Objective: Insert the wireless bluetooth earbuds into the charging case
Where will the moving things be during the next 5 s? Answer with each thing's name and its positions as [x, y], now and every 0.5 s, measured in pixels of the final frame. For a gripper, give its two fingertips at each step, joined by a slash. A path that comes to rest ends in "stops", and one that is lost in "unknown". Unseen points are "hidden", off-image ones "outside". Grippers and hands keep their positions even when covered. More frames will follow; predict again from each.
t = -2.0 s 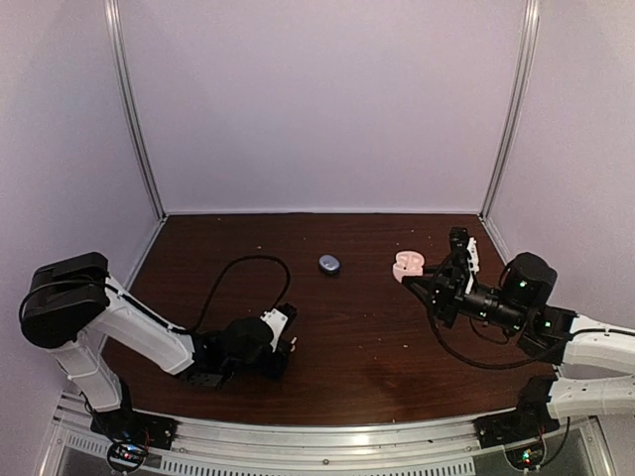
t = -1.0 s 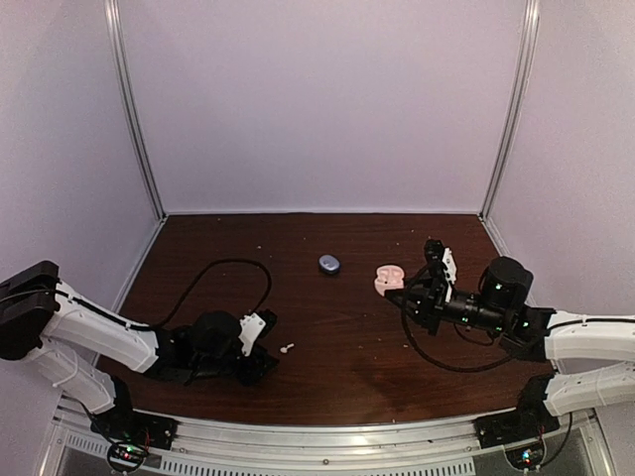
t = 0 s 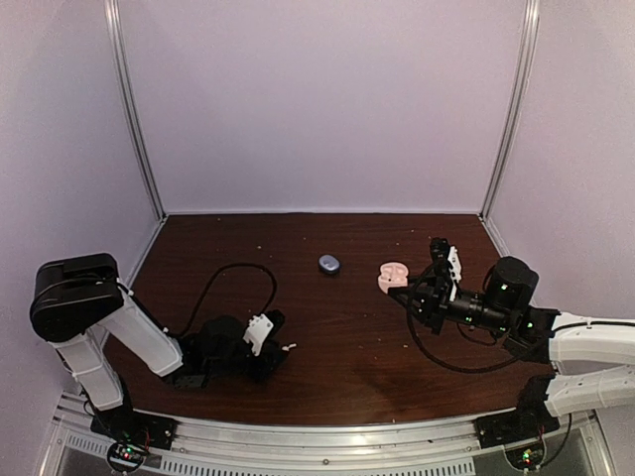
pink charging case: [393, 278] [395, 278] [391, 280] [375, 289] [362, 290] [347, 292] [343, 294] stops
pink earbud: [289, 347] [290, 346] [289, 342] [310, 291] [325, 284] [335, 294] [337, 298] hidden hidden hidden hidden
left gripper: [288, 354]/[284, 347] [291, 350]/[288, 344] [290, 345]/[288, 340] [310, 294]/[309, 289] [325, 287]/[324, 282] [334, 297]/[333, 292] [337, 301]/[336, 297] stops
right gripper: [388, 291]/[402, 281] [390, 290]/[403, 281] [386, 293]/[400, 283] [371, 302]/[383, 291] [358, 302]/[370, 292] [343, 304]/[354, 293] [339, 306]/[350, 295] stops

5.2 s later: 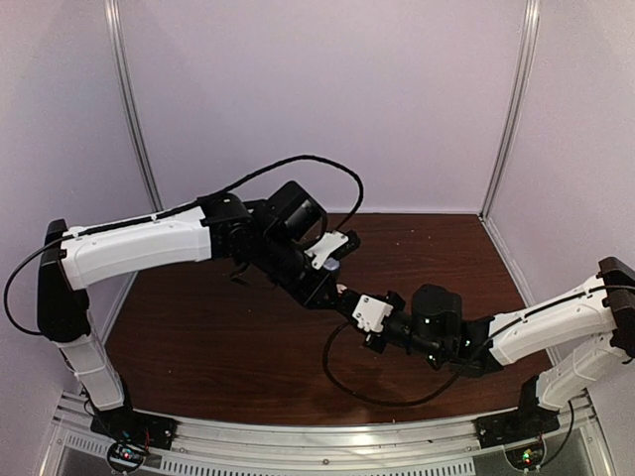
pink charging case: [338, 297] [336, 300] hidden [338, 297] [337, 299] [338, 305] [343, 313] [343, 328] [340, 332] [339, 334] [340, 328]
pink earbud: hidden hidden hidden [334, 301] [333, 301] [333, 309] [336, 317] [337, 333] [334, 336] [333, 337] hidden
left gripper: [337, 305]/[337, 300] [336, 309]/[337, 304] [336, 308]/[337, 302] [335, 306]/[337, 298] [333, 296]/[334, 287] [317, 275]/[309, 256] [296, 291]/[282, 243] [326, 347]/[329, 282] [341, 349]/[343, 287] [344, 344]/[343, 285] [348, 337]/[344, 282]
right gripper: [333, 306]/[344, 296] [332, 309]/[343, 298] [332, 307]/[344, 296] [333, 307]/[344, 296] [333, 312]/[344, 299] [334, 319]/[346, 305] [341, 329]/[354, 312] [344, 344]/[356, 324] [342, 348]/[353, 328] [340, 350]/[352, 330] [340, 345]/[353, 324]

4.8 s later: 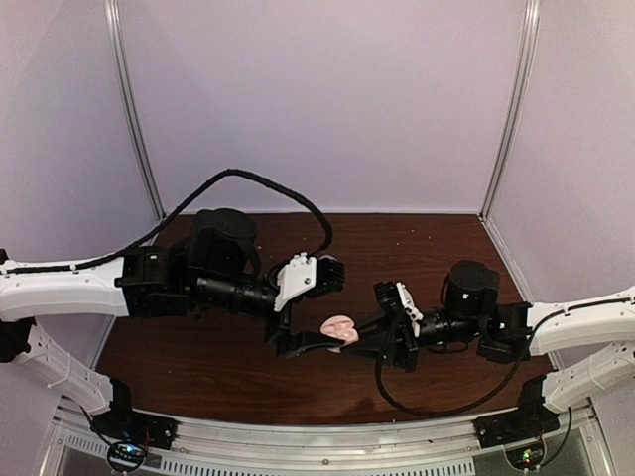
pink charging case: [339, 333] [341, 320] [342, 313] stops
pink earbud: [333, 336] hidden hidden hidden hidden hidden hidden hidden hidden hidden [337, 311]
left gripper: [345, 342]/[343, 285] [353, 328]/[345, 278] [360, 318]/[348, 275] [363, 316]/[349, 275] [365, 315]/[350, 275] [366, 314]/[351, 274] [368, 315]/[353, 270] [362, 315]/[350, 267] [357, 315]/[345, 268] [357, 313]/[342, 270] [353, 324]/[343, 275]
right gripper: [340, 349]/[352, 329] [341, 337]/[354, 316] [341, 329]/[354, 309] stops

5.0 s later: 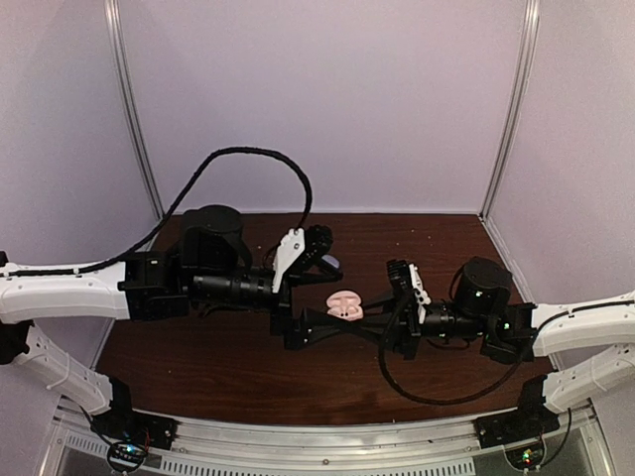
pink charging case: [344, 308] [346, 306] [347, 304] [349, 303] [349, 299] [348, 294] [343, 295] [343, 297] [343, 307] [308, 282] [307, 281]
left gripper: [352, 325]/[343, 276] [348, 332]/[341, 278] [349, 339]/[343, 286] [346, 339]/[344, 283] [347, 334]/[344, 276] [350, 334]/[347, 276] [351, 314]/[345, 280] [351, 313]/[345, 282] [353, 318]/[349, 293] [319, 290]/[309, 272] [316, 287]/[306, 273]
right gripper: [342, 325]/[357, 306] [344, 322]/[358, 304] [345, 319]/[360, 301] [347, 315]/[361, 297] [346, 310]/[361, 294] [345, 306]/[359, 290] [341, 306]/[355, 291] [341, 307]/[355, 292] [348, 290]/[350, 272] [376, 268]/[382, 252] [385, 269]/[394, 252]

